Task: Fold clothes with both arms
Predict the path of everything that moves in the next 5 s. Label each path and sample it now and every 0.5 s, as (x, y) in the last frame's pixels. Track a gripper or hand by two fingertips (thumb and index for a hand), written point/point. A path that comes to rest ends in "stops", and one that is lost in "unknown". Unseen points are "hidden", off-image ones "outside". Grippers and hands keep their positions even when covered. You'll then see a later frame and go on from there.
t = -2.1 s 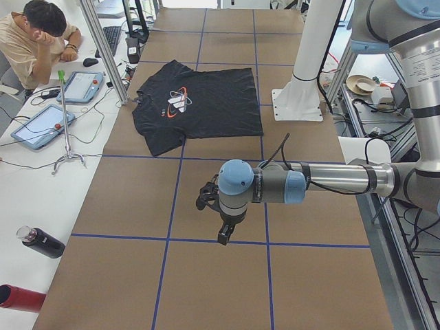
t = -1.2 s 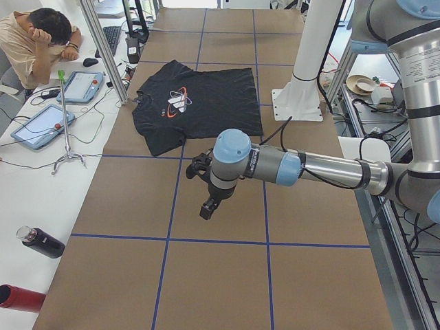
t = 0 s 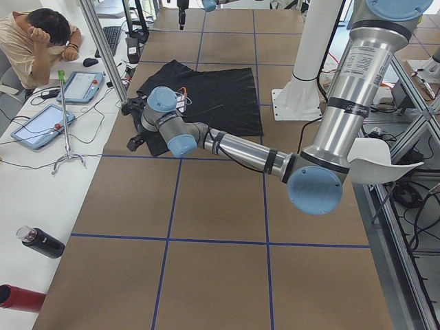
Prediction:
robot's left gripper: (135, 148)/(151, 135) (144, 136)/(158, 124) (145, 135)/(159, 122) (145, 134)/(159, 122) (145, 134)/(158, 122) (145, 135)/(158, 123) (145, 136)/(158, 123) (142, 140)/(155, 127) (142, 152)/(152, 139) (149, 157)/(154, 145) (148, 155)/(151, 146)
robot's right gripper: (180, 32)/(179, 27) (173, 53)/(173, 47) (173, 62)/(173, 56) (173, 65)/(173, 59) (173, 62)/(173, 61) (170, 62)/(170, 62) (166, 75)/(166, 75) (164, 84)/(166, 81) (165, 72)/(168, 64) (174, 57)/(173, 49) (176, 53)/(175, 45)

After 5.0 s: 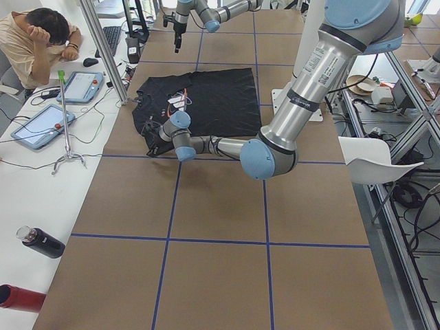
robot's left gripper: (148, 155)/(152, 146) (149, 155)/(152, 148) (151, 156)/(153, 149) (151, 156)/(153, 151) (152, 149)/(153, 148) (157, 131)/(157, 131) (160, 112)/(160, 112) (160, 107)/(160, 107) (174, 109)/(176, 98) (216, 109)/(219, 95) (244, 125)/(245, 111)
robot's right gripper: (176, 53)/(175, 45) (176, 53)/(176, 45) (176, 53)/(175, 45) (176, 53)/(175, 45) (176, 53)/(175, 45) (176, 53)/(175, 45) (176, 53)/(175, 45) (176, 54)/(175, 46) (186, 57)/(186, 51) (214, 60)/(213, 53) (234, 56)/(233, 50)

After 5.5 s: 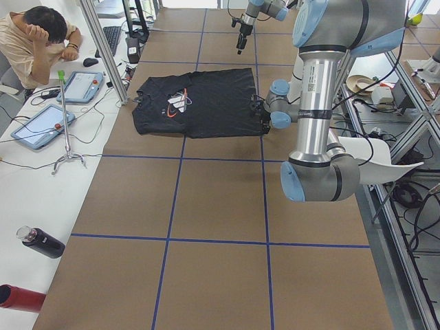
robot's left gripper: (261, 133)/(261, 120) (263, 134)/(262, 124) (262, 135)/(261, 127) (261, 136)/(261, 129) (260, 132)/(260, 131) (259, 129)/(259, 128) (259, 127)/(259, 127) stops
robot's right gripper: (238, 54)/(237, 49) (238, 54)/(237, 49) (238, 55)/(237, 49) (238, 55)/(237, 49) (239, 55)/(237, 50) (244, 60)/(243, 53) (245, 68)/(245, 62) (247, 70)/(246, 66) (248, 70)/(248, 68) stops

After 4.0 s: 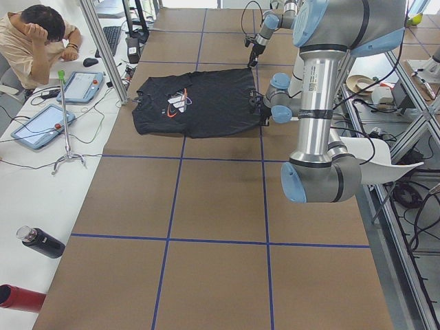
black printed t-shirt: (197, 103) (197, 103) (197, 103) (203, 101) (216, 98) (227, 96) (219, 102) (211, 105) (208, 105) (205, 105) (203, 104)
human hand on the left: (28, 25)/(37, 25) (28, 25)/(37, 25) (28, 25)/(36, 24) (30, 25)/(38, 24) (34, 24)/(42, 23) (38, 24)/(45, 23) (37, 24)/(44, 22) (37, 23)/(42, 21) (37, 23)/(42, 20) (37, 23)/(44, 20) (34, 24)/(39, 20)
robot's left gripper: (260, 125)/(260, 125) (260, 125)/(260, 124) (260, 124)/(260, 123) (263, 114)/(263, 113) (276, 96)/(276, 96) (282, 89)/(282, 89) (244, 103)/(244, 103) (216, 104)/(216, 104) (198, 108)/(198, 108) (183, 122)/(183, 121) (179, 127)/(179, 127)
robot's right gripper: (248, 70)/(248, 68) (249, 70)/(249, 68) (249, 69)/(249, 69) (249, 62)/(249, 62) (266, 45)/(266, 45) (271, 38)/(271, 38) (236, 52)/(236, 52) (216, 53)/(216, 53) (204, 51)/(204, 51) (196, 60)/(197, 60) (192, 57)/(192, 57)

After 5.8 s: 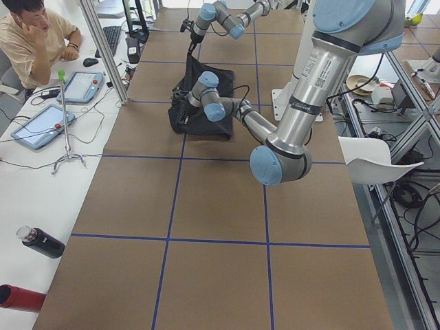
black printed t-shirt: (201, 103) (201, 104) (201, 104) (201, 105) (201, 105) (201, 105) (196, 111) (188, 117) (181, 122) (176, 126) (176, 126)
human hand on the left: (25, 27)/(23, 23) (24, 27)/(20, 21) (22, 26)/(17, 20) (21, 25)/(15, 19) stops
robot's left gripper: (179, 126)/(179, 125) (181, 126)/(183, 118) (197, 132)/(202, 119) (219, 138)/(223, 124) (225, 137)/(227, 127) (226, 135)/(226, 134) (201, 144)/(201, 144) (151, 152)/(151, 151) (129, 154)/(134, 149) (129, 160)/(140, 147) (132, 161)/(144, 147)
robot's right gripper: (189, 54)/(189, 54) (188, 56)/(191, 51) (191, 55)/(193, 47) (192, 55)/(194, 47) (192, 55)/(194, 47) (192, 56)/(195, 48) (194, 60)/(196, 51) (195, 61)/(197, 53) (197, 66)/(199, 58) (188, 87)/(192, 79) (194, 100)/(197, 92)

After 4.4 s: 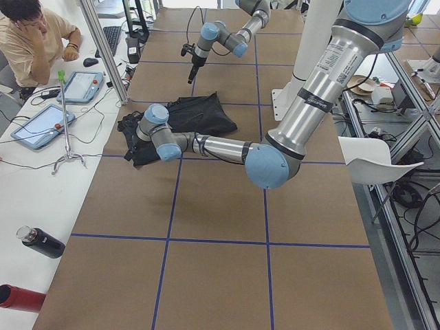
robot's left gripper: (128, 159)/(139, 147) (132, 160)/(144, 147) (133, 162)/(144, 148) stops
robot's right gripper: (189, 83)/(193, 75) (192, 99)/(196, 90) (196, 101)/(199, 95) (198, 102)/(200, 96) (198, 100)/(199, 97) (200, 90)/(200, 90) (205, 87)/(205, 87) (199, 93)/(199, 91) (186, 100)/(189, 91) (185, 102)/(187, 95) (185, 101)/(186, 97)

